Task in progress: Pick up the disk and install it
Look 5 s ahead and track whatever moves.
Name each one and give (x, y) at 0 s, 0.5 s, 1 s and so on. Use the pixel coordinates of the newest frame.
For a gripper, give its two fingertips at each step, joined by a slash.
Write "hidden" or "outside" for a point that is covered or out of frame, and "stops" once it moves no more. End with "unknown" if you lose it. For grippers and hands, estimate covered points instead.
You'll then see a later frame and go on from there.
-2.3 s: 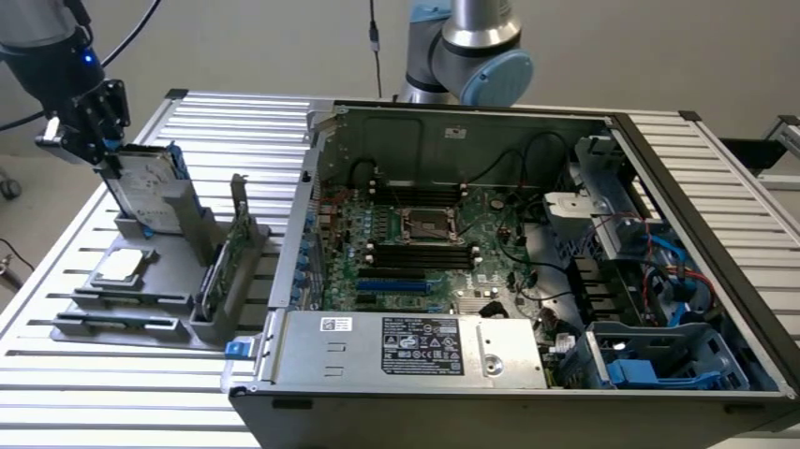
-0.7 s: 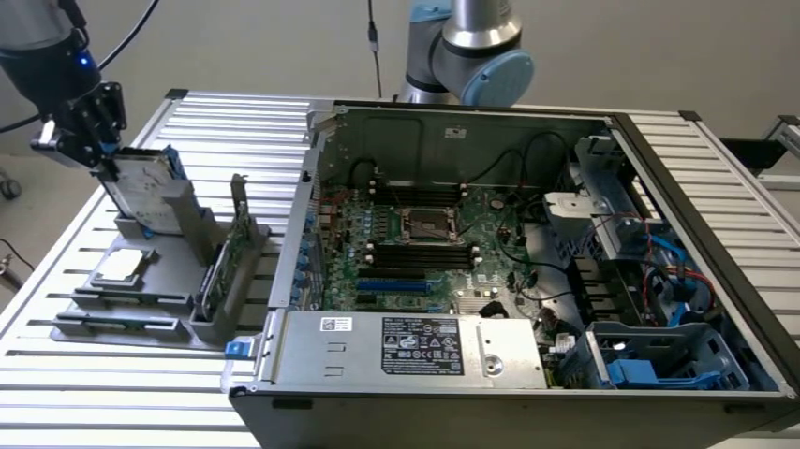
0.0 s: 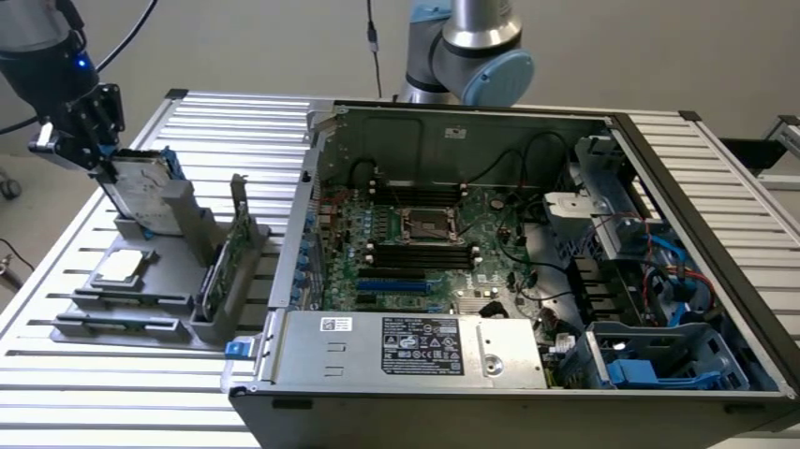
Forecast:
hard disk in blue caddy: (149, 193) (149, 193) (149, 193) (148, 192) (148, 191) (145, 187) (142, 181) (138, 173) (133, 158) (131, 143) (132, 128)
gripper: (121, 173)/(113, 185) (121, 173)/(113, 185) (121, 173)/(113, 185) (121, 173)/(113, 185) (120, 172)/(112, 184) (119, 169)/(111, 181) (116, 163)/(107, 175) (111, 151)/(102, 163) (104, 137)/(94, 149) (99, 121)/(89, 133) (99, 106)/(88, 118)

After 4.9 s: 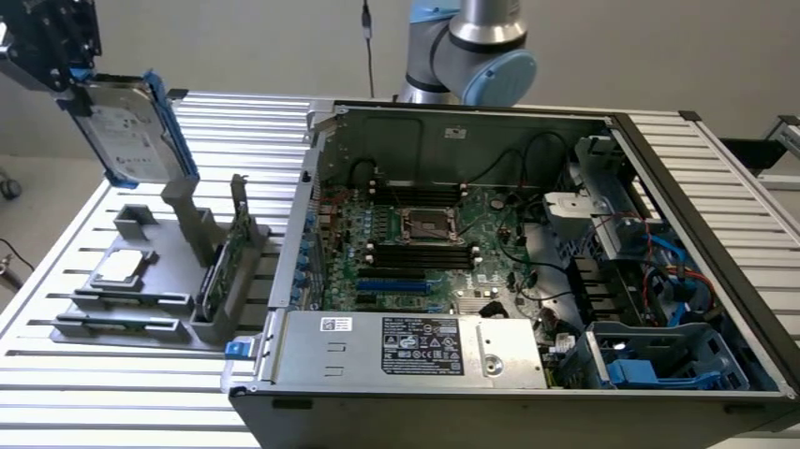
hard disk in blue caddy: (131, 131) (136, 117) (142, 104) (150, 92) (162, 83) (175, 76) (189, 69) (206, 70) (222, 72) (236, 77) (248, 85)
gripper: (99, 109)/(88, 121) (101, 94)/(91, 105) (107, 80)/(96, 91) (115, 67)/(104, 78) (125, 56)/(114, 67) (138, 45)/(127, 57) (153, 37)/(142, 48) (169, 33)/(159, 45) (187, 37)/(178, 49) (203, 44)/(194, 56) (213, 52)/(204, 65)

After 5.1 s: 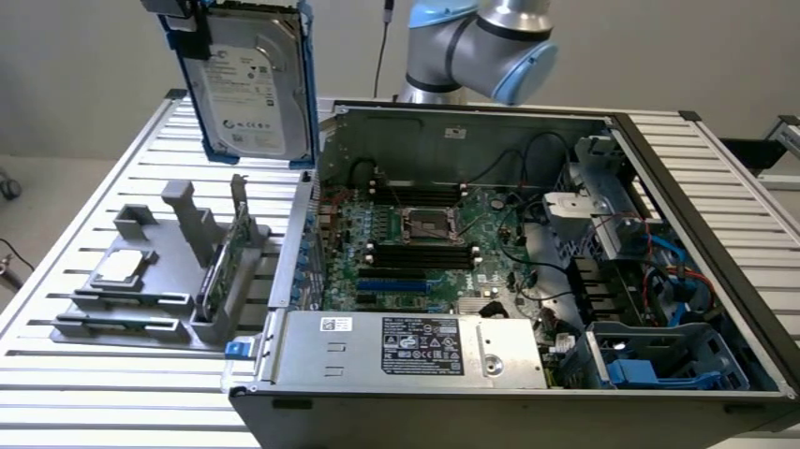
hard disk in blue caddy: (250, 86) (263, 97) (283, 106) (312, 112) (342, 118) (371, 125) (400, 131) (429, 139) (457, 147) (486, 154) (512, 162)
gripper: (214, 55)/(206, 68) (225, 68)/(217, 82) (246, 76)/(239, 91) (272, 83)/(265, 98) (301, 89)/(296, 105) (335, 96)/(331, 112) (362, 101)/(360, 118) (391, 107)/(390, 125) (420, 114)/(421, 132) (444, 121)/(446, 140) (466, 129)/(469, 148)

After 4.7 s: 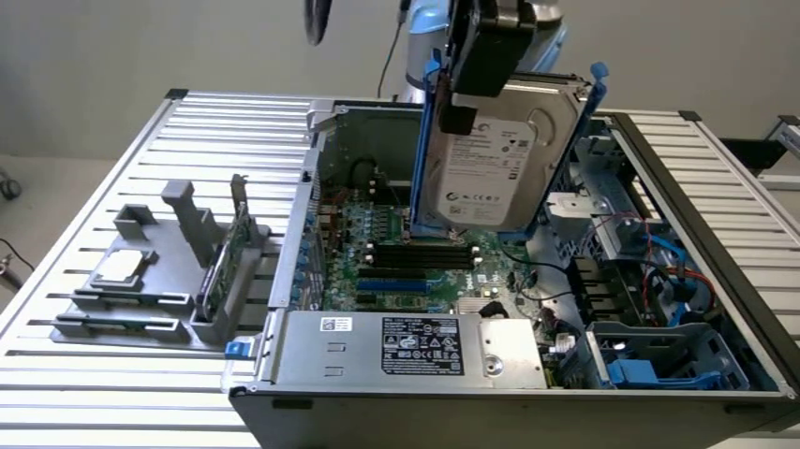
hard disk in blue caddy: (498, 157) (522, 165) (546, 173) (572, 183) (600, 192) (630, 202) (656, 217) (680, 235) (700, 248) (715, 260) (720, 270)
gripper: (453, 124)/(455, 143) (475, 132)/(478, 152) (498, 140)/(503, 161) (524, 150)/(530, 172) (551, 160)/(559, 183) (579, 172)/(588, 196) (603, 189)/(614, 214) (627, 208)/(640, 236) (652, 219)/(667, 247) (675, 226)/(691, 254) (687, 234)/(703, 263)

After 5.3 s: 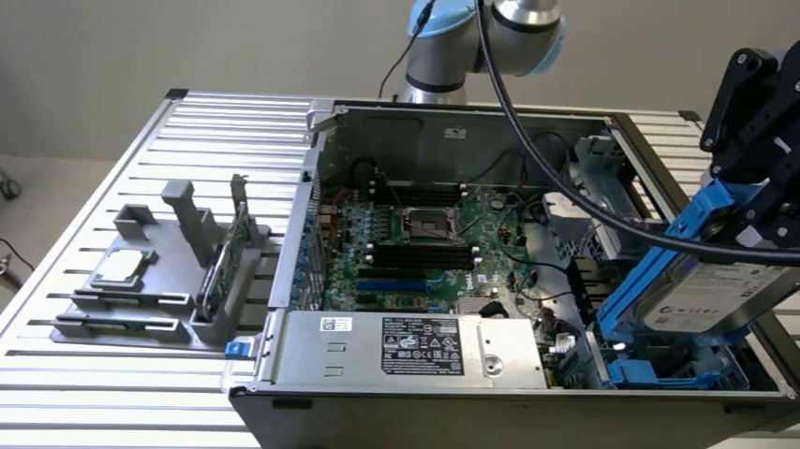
hard disk in blue caddy: (722, 277) (719, 282) (718, 287) (719, 291) (721, 292) (721, 292) (721, 293) (721, 294) (719, 295) stops
gripper: (691, 240)/(707, 268) (691, 246)/(707, 274) (689, 253)/(706, 281) (692, 257)/(710, 285) (696, 257)/(713, 286) (696, 258)/(713, 287) (695, 259)/(712, 288) (696, 260)/(713, 288) (695, 261)/(713, 290) stops

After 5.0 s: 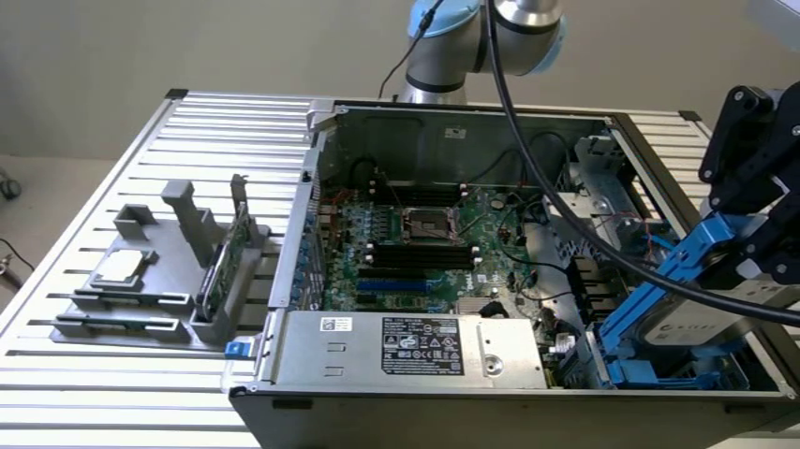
hard disk in blue caddy: (715, 299) (711, 302) (706, 305) (700, 309) (696, 311) (690, 314) (686, 317) (685, 318) (684, 319) (667, 335) (649, 350)
gripper: (691, 264)/(708, 293) (688, 266)/(704, 295) (683, 269)/(699, 297) (677, 271)/(692, 299) (671, 273)/(686, 301) (667, 277)/(681, 305) (663, 281)/(677, 308) (661, 281)/(674, 309) (660, 281)/(674, 310) (660, 281)/(674, 310) (665, 272)/(682, 306)

